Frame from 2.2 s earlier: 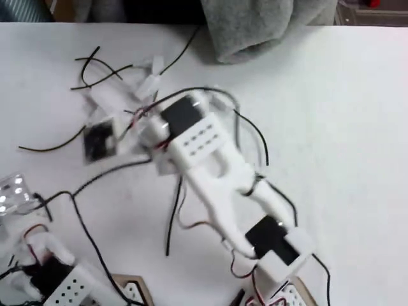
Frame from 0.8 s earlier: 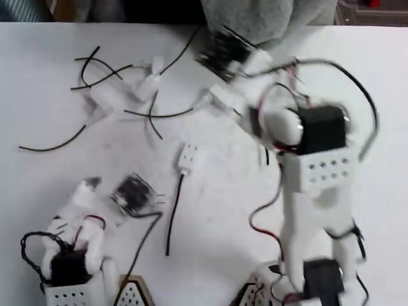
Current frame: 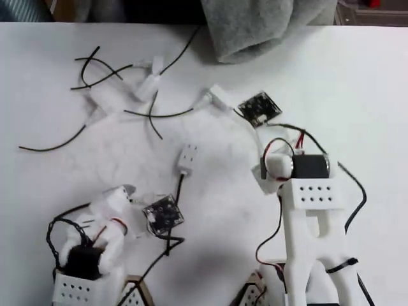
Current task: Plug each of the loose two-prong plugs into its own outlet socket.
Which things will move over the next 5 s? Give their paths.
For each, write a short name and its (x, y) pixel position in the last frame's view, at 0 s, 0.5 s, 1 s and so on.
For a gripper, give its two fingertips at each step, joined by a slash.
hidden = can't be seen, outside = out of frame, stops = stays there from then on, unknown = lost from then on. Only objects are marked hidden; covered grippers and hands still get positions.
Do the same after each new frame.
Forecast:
white two-prong plug with black cord: (124, 201) (124, 201) (124, 201) (124, 201) (124, 201) (124, 200) (126, 198) (128, 196) hidden hidden (180, 165)
left gripper: (135, 188)/(142, 217) (137, 172)/(154, 208) (134, 176)/(144, 210) (133, 180)/(136, 210) (136, 181)/(140, 207) (137, 184)/(144, 204) (139, 186)/(144, 203) (141, 189)/(144, 202) (151, 184)/(156, 195) (167, 172)/(175, 182) (180, 154)/(193, 163)
right gripper: (265, 169)/(271, 166) (277, 175)/(282, 174) (275, 178)/(281, 177) (273, 180)/(279, 178) stops

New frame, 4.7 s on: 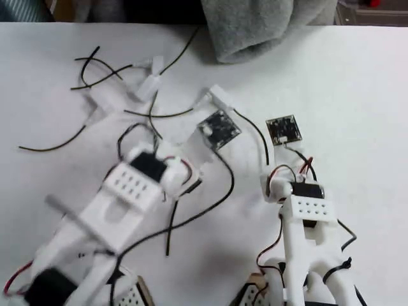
white two-prong plug with black cord: hidden (180, 165) (166, 159) (165, 160) (164, 160) (160, 167) (162, 165) (160, 168) (166, 172) (184, 178) (191, 181)
left gripper: (173, 168)/(182, 177) (185, 144)/(200, 154) (166, 141)/(185, 149) (166, 141)/(183, 149) (166, 141)/(181, 150) (163, 141)/(179, 150) (166, 141)/(183, 150) (163, 142)/(180, 152) (163, 142)/(177, 150) (168, 142)/(172, 143) (156, 144)/(160, 146)
right gripper: (271, 180)/(277, 178) (271, 180)/(277, 178) (256, 168)/(262, 165) (212, 158)/(218, 153) (168, 149)/(175, 142) (162, 155)/(171, 147) (173, 148)/(180, 141) (163, 150)/(171, 143) (170, 147)/(178, 141) (203, 136)/(209, 132) (249, 135)/(256, 132)

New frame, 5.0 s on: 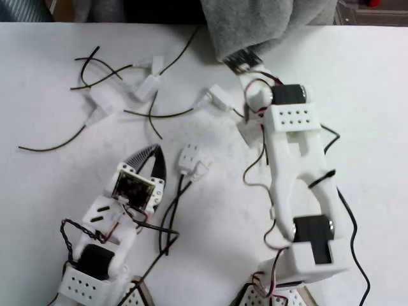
white two-prong plug with black cord: (191, 181) (191, 181) (191, 181) (191, 181) (190, 181) (192, 178) (194, 176) hidden hidden (187, 154) (183, 152)
left gripper: (156, 144)/(160, 146) (157, 138)/(163, 140) (177, 157)/(186, 164) (193, 170)/(203, 181) (195, 172)/(207, 184) (196, 172)/(207, 183) (201, 173)/(209, 184) (195, 163)/(205, 174) (194, 156)/(207, 165) (188, 138)/(204, 149) (180, 134)/(199, 143)
right gripper: (249, 135)/(256, 132) (266, 161)/(271, 159) (266, 167)/(271, 166) (266, 170)/(271, 168) (266, 170)/(271, 168) (266, 170)/(271, 168) (266, 170)/(271, 168) (266, 170)/(271, 168) (266, 170)/(271, 168) (264, 170)/(269, 168) (242, 119)/(249, 116)

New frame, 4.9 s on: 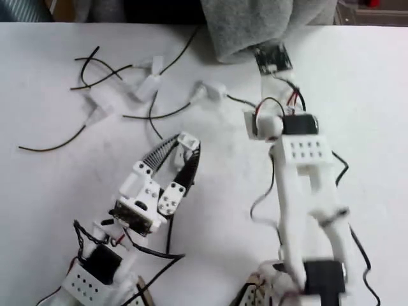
white two-prong plug with black cord: (183, 152) (182, 152) (175, 154) (176, 154) hidden hidden hidden (174, 154) (173, 152) (172, 149) (162, 148)
left gripper: (180, 134)/(200, 143) (179, 134)/(199, 145) (175, 132)/(193, 145) (176, 132)/(193, 145) (176, 133)/(193, 144) (174, 133)/(192, 144) (176, 131)/(193, 144) (177, 130)/(193, 142) (176, 129)/(192, 140) (174, 128)/(191, 137) (162, 125)/(179, 132)
right gripper: (254, 121)/(261, 119) (194, 108)/(200, 105) (170, 142)/(175, 139) (173, 114)/(178, 111) (165, 108)/(170, 104) (149, 117)/(154, 113) (186, 104)/(190, 100) (207, 95)/(211, 91) (205, 89)/(210, 86) (203, 84)/(208, 81) (245, 98)/(250, 92)

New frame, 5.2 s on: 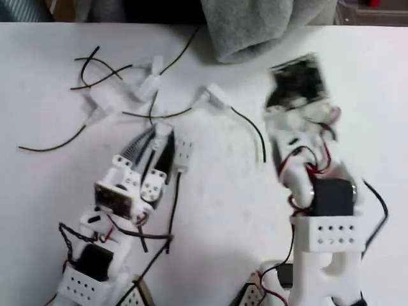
white two-prong plug with black cord: (157, 148) (143, 128) (147, 113) (163, 110) (176, 121) (178, 132) (178, 132) (178, 132) (178, 137) (157, 168) (158, 171)
left gripper: (156, 124)/(173, 129) (142, 102)/(162, 108) (149, 89)/(167, 97) (166, 99)/(182, 109) (180, 117)/(194, 127) (180, 137)/(191, 150) (180, 136)/(191, 149) (180, 135)/(192, 148) (178, 137)/(193, 149) (163, 145)/(187, 160) (159, 140)/(180, 152)
right gripper: (266, 105)/(272, 98) (293, 154)/(301, 150) (283, 181)/(291, 179) stops

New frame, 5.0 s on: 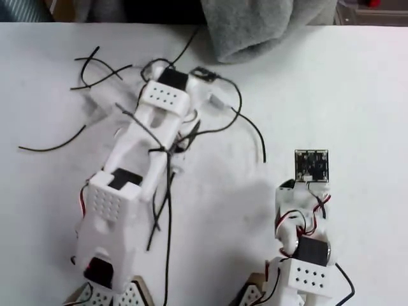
white two-prong plug with black cord: (158, 171) (137, 189) (116, 206) (105, 217) (105, 217) (105, 217) (109, 218) (110, 215) (126, 197) (158, 171) (174, 155)
left gripper: (159, 140)/(180, 152) (138, 166)/(155, 179) (116, 191)/(130, 206) (97, 210)/(110, 227) (93, 211)/(113, 229) (100, 203)/(121, 223) (109, 205)/(124, 219) (111, 200)/(123, 210) (129, 178)/(143, 186) (156, 152)/(174, 160) (161, 136)/(184, 142)
right gripper: (283, 184)/(291, 180) (282, 183)/(290, 180) (281, 183)/(288, 179) (279, 183)/(287, 180) (279, 184)/(286, 180) (279, 184)/(286, 180) (279, 184)/(286, 180) (279, 184)/(286, 180) (279, 184)/(286, 180) (279, 184)/(286, 180) (266, 172)/(273, 168)

